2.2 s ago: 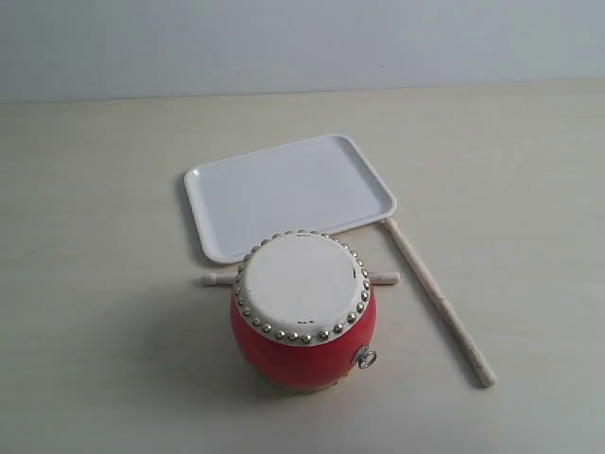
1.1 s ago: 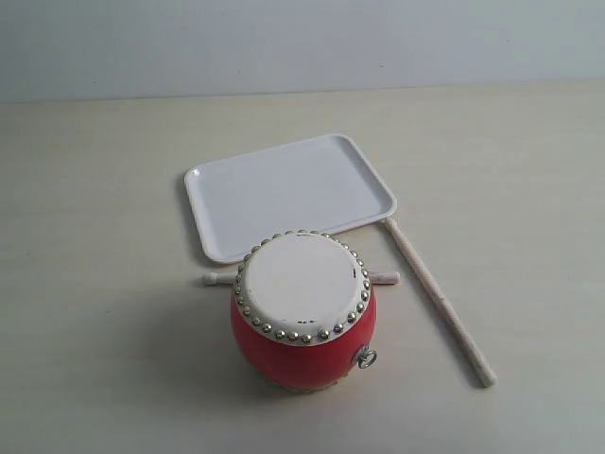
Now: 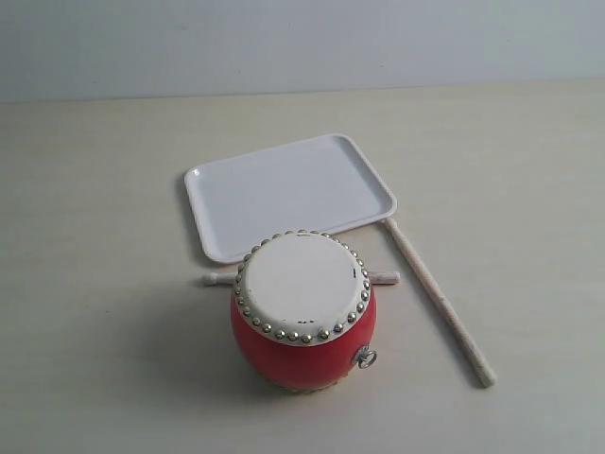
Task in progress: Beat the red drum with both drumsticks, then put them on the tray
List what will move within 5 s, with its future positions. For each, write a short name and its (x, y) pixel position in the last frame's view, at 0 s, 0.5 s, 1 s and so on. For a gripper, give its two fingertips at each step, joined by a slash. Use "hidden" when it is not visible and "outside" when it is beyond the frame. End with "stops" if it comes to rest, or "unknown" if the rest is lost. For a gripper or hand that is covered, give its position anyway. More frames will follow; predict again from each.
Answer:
robot's right gripper: outside outside (493, 160)/(493, 160) (426, 249)/(424, 239) (408, 267)/(403, 235) (396, 274)/(394, 244) (390, 293)/(390, 264) (386, 297)/(387, 268) (382, 290)/(383, 261) (382, 290)/(383, 261) (385, 293)/(385, 265)

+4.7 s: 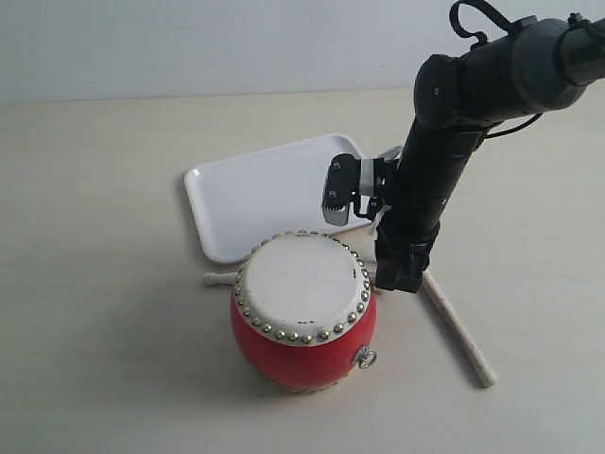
wooden drumstick: (302, 278) (302, 276) (303, 268) (297, 239) (286, 154) (266, 93) (234, 81) (214, 79) (211, 84) (211, 84) (209, 79)
robot's right gripper: (384, 290)/(385, 261) (385, 287)/(385, 270) (385, 286)/(385, 274) (381, 260)/(381, 247) (376, 192)/(378, 178) (356, 160)/(362, 147) (315, 168)/(322, 157) (312, 170)/(319, 160) stops

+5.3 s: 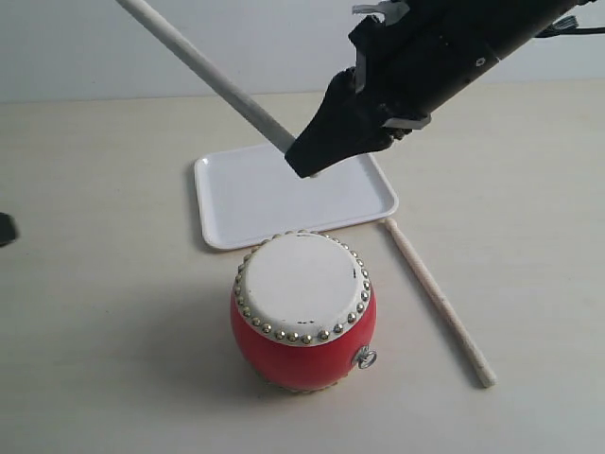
wooden drumstick: (205, 70) (198, 65) (129, 125) (119, 101) (105, 99) (104, 122) (96, 148) (67, 184) (36, 212) (2, 187) hidden
robot's left gripper: (6, 230)/(7, 230) (133, 154)/(146, 99) (137, 158)/(149, 101) (139, 175)/(150, 117) (141, 178)/(148, 113) (143, 179)/(149, 112) (144, 177)/(147, 159) (146, 186)/(151, 170) (23, 276)/(40, 273) outside outside
robot's right gripper: (293, 168)/(301, 160) (227, 150)/(241, 158) (151, 205)/(169, 212) (137, 181)/(155, 191) (98, 191)/(118, 201) (106, 224)/(127, 231) (113, 230)/(135, 237) (103, 211)/(179, 234) (319, 123)/(380, 126) (452, 228)/(511, 201) (454, 314)/(505, 293)

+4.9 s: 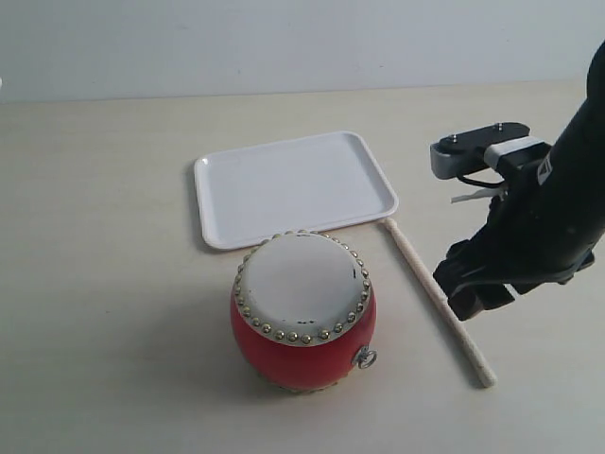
wooden drumstick: hidden hidden hidden hidden hidden hidden hidden (5, 219) (74, 314) (137, 373) (149, 329)
wooden drumstick: (440, 301) (440, 301) (440, 301) (440, 301) (440, 301) (440, 301) (458, 300) (490, 298) (494, 323) (486, 335) (484, 366)
robot's left gripper: outside outside outside outside outside outside outside outside (25, 385)/(38, 397) (82, 447)/outside (127, 372)/(141, 384)
robot's right gripper: (455, 310)/(511, 286) (449, 315)/(486, 301) (444, 333)/(479, 320) (439, 325)/(475, 312) (438, 328)/(473, 315) (445, 337)/(468, 328) (452, 338)/(466, 333) (502, 334)/(518, 326) (513, 370)/(526, 359) (511, 376)/(523, 363) (528, 442)/(539, 428)

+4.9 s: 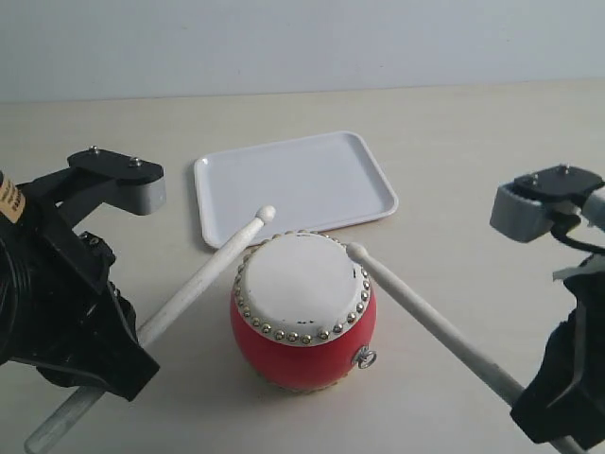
wooden drumstick: (148, 332) (149, 319) (151, 305) (156, 286) (160, 266) (166, 308) (174, 339) (182, 291) (189, 244) (181, 350) (192, 349)
wooden drumstick: (486, 369) (477, 355) (467, 346) (451, 356) (436, 366) (428, 314) (422, 281) (412, 335) (402, 389) (398, 285) (395, 296)
robot's left gripper: (127, 376)/(142, 388) (123, 367)/(138, 379) (133, 325)/(148, 337) (117, 421)/(131, 434) (136, 360)/(150, 372) (136, 431)/(148, 446) (142, 346)/(154, 360) outside (182, 337)/(196, 350) (149, 418)/(161, 432) (157, 445)/outside
robot's right gripper: (521, 419)/(533, 405) (495, 430)/(506, 416) (507, 436)/(519, 423) (478, 369)/(490, 357) outside (445, 340)/(456, 329) (444, 424)/(456, 414) (445, 302)/(456, 292) outside (412, 384)/(425, 374) (415, 351)/(428, 341)

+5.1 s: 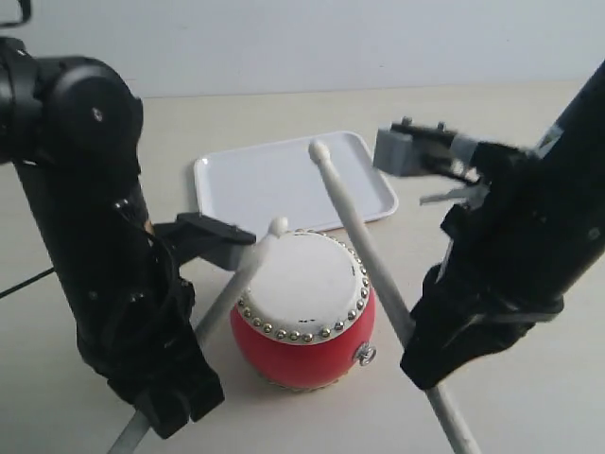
wooden drumstick: (196, 341) (177, 300) (158, 258) (122, 285) (79, 310) (48, 318) (50, 334) (67, 323) (51, 394) (48, 420) (53, 416)
wooden drumstick: (394, 305) (399, 265) (404, 225) (395, 176) (378, 121) (361, 80) (348, 68) (321, 73) (295, 110) (302, 116) (303, 127)
robot's left gripper: (164, 425)/(176, 438) (157, 302)/(171, 316) (154, 323)/(169, 335) (112, 399)/(129, 411) (77, 413)/(92, 427) (42, 428)/(58, 442) (62, 427)/(79, 439) (93, 398)/(110, 408) outside outside outside
robot's right gripper: (412, 373)/(425, 363) outside (410, 344)/(423, 333) (407, 257)/(423, 250) (389, 208)/(403, 201) (380, 131)/(391, 124) (378, 118)/(384, 107) (376, 106)/(375, 94) (338, 127)/(337, 115) (344, 131)/(342, 118) (347, 135)/(345, 123)

